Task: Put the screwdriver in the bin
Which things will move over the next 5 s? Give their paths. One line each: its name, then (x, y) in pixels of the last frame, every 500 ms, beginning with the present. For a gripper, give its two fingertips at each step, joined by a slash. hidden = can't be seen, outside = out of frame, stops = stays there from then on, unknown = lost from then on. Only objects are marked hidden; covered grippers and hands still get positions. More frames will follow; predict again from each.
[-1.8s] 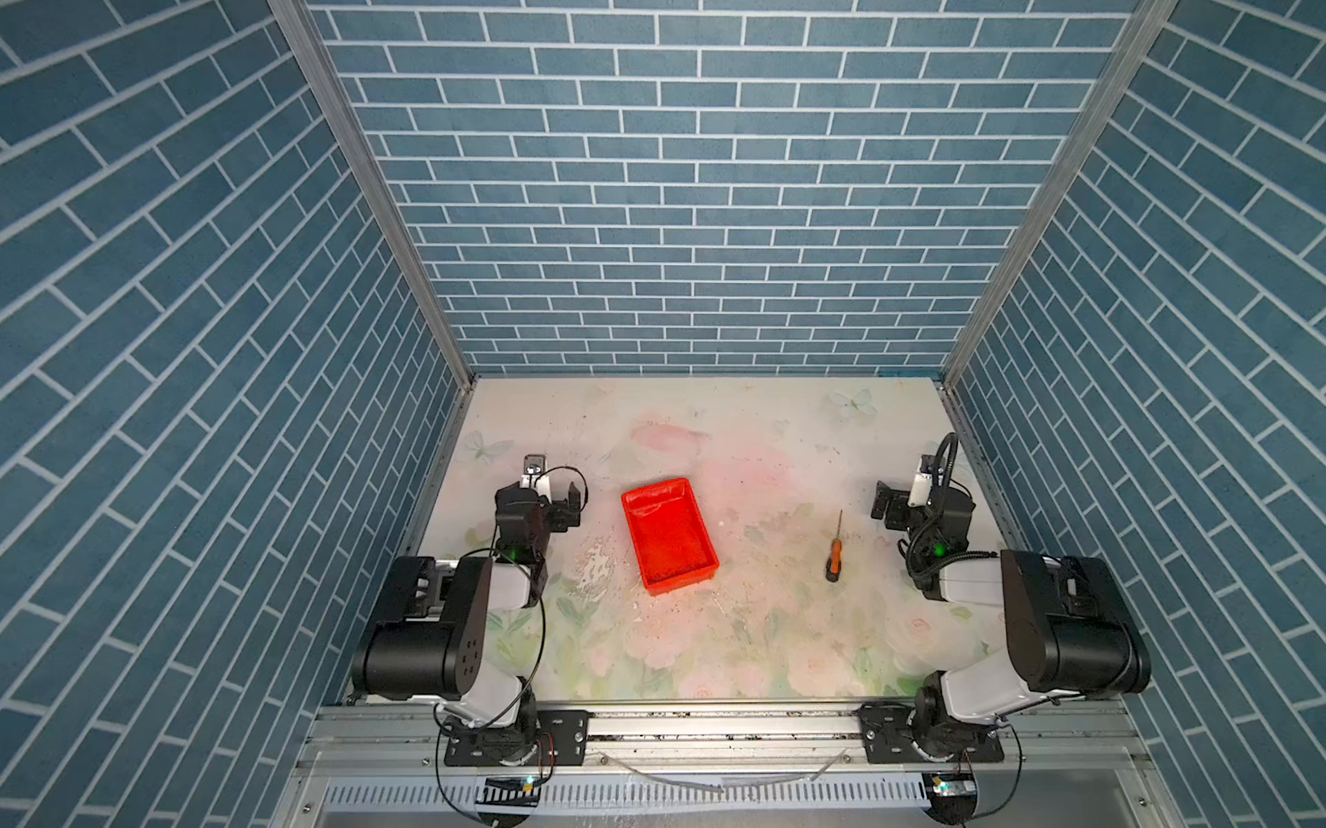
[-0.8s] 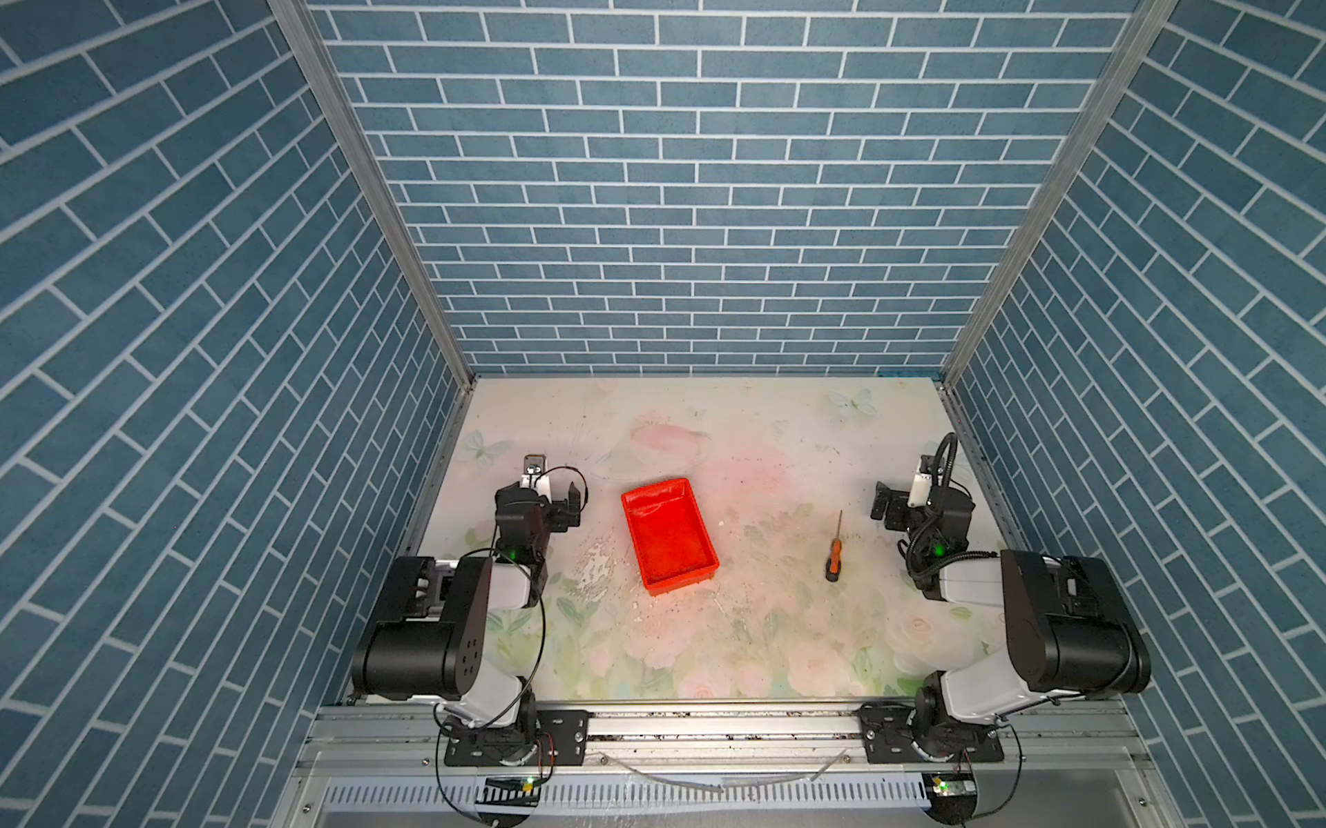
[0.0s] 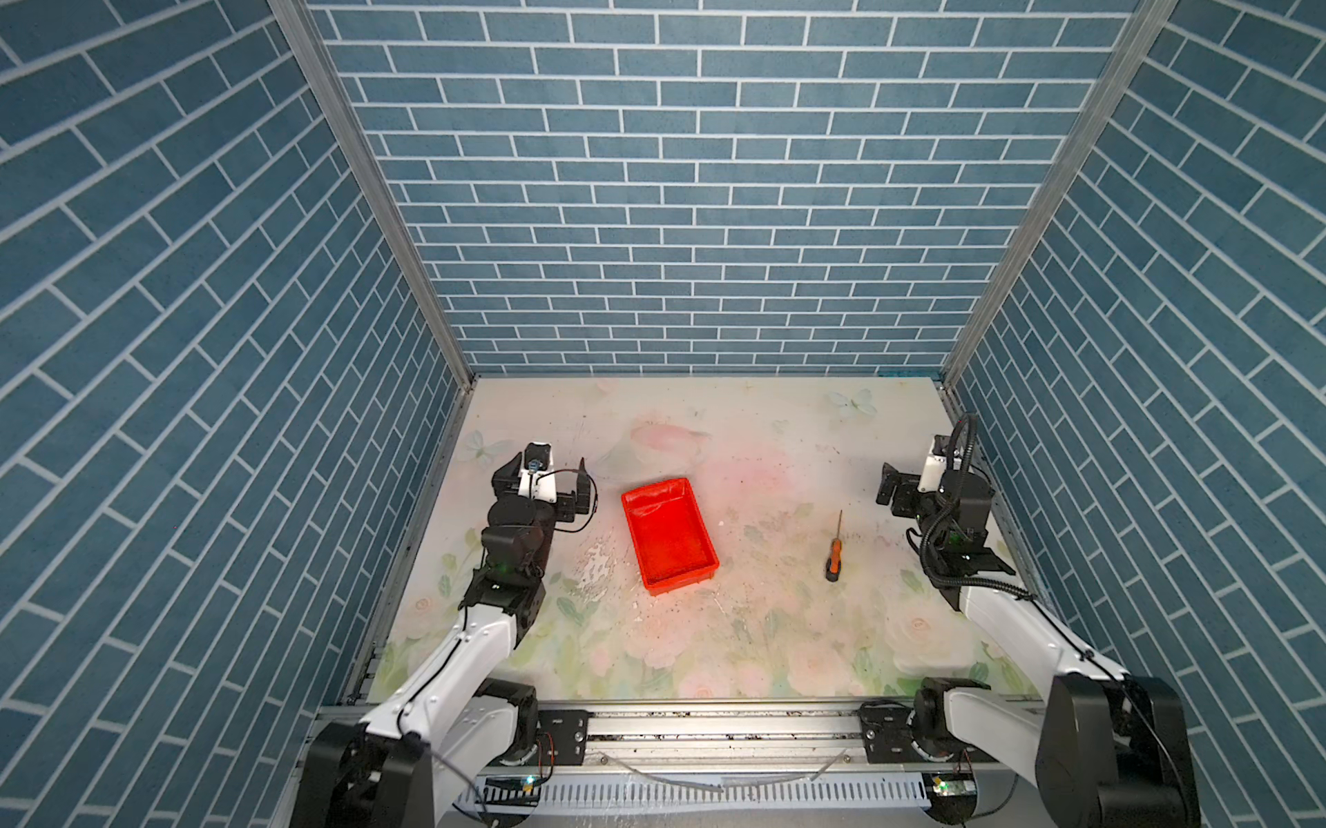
orange and black screwdriver: (835, 553) (835, 553) (835, 553) (835, 553) (835, 553) (835, 553) (835, 544) (830, 520) (808, 480) (798, 476) (792, 478)
left gripper: (520, 453)/(582, 457) (672, 491)/(708, 515) (737, 514)/(765, 548) (758, 530)/(787, 569) (758, 531)/(784, 571) (758, 530)/(784, 568) (755, 518)/(783, 553) (751, 495)/(782, 525) (754, 466)/(785, 491) (772, 469)/(800, 489) (786, 474)/(803, 486)
right gripper: (885, 464)/(945, 470) (850, 489)/(897, 493) (837, 512)/(874, 511) (833, 534)/(864, 526) (828, 528)/(855, 526) (829, 527)/(847, 527) (832, 521)/(843, 520) (829, 497)/(838, 494) (808, 451)/(812, 445) (796, 447)/(800, 441) (789, 448)/(793, 441)

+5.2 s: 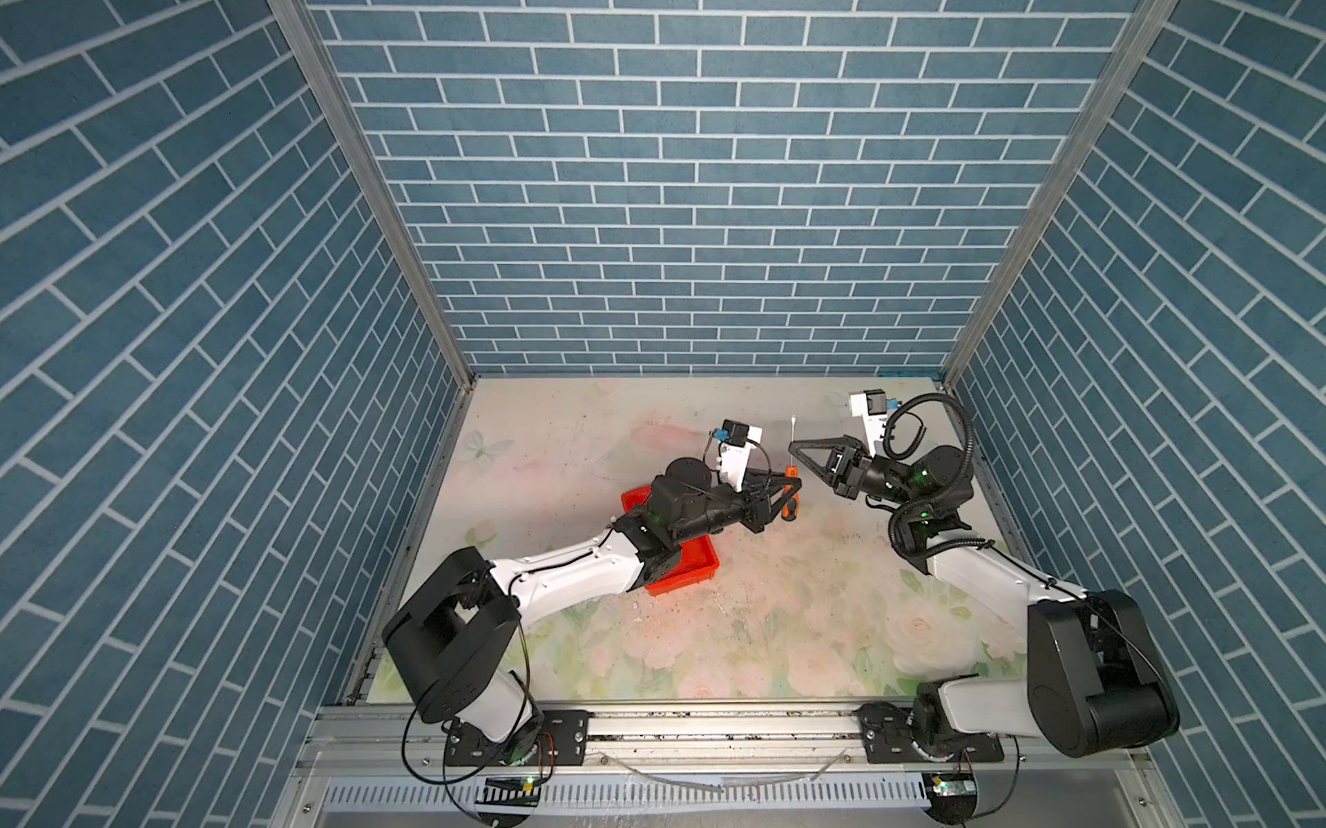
orange and black screwdriver: (791, 480) (789, 480) (738, 468) (692, 509) (677, 530) (677, 542) stops
left gripper: (789, 476)/(802, 484) (789, 476)/(800, 482) (733, 464)/(746, 468) (686, 513)/(700, 512) (671, 536)/(686, 534) (671, 549)/(688, 544) (649, 538)/(700, 524) (588, 513)/(645, 505) (528, 488)/(590, 486) (503, 501)/(566, 499) (512, 491)/(572, 489)
right gripper: (787, 449)/(791, 443) (787, 449)/(791, 443) (787, 462)/(793, 443) (761, 507)/(780, 474) (744, 544)/(762, 501) (744, 544)/(762, 501) (744, 542)/(765, 497) (806, 503)/(846, 483) (868, 464)/(927, 469) (895, 484)/(951, 493) (889, 493)/(945, 499)

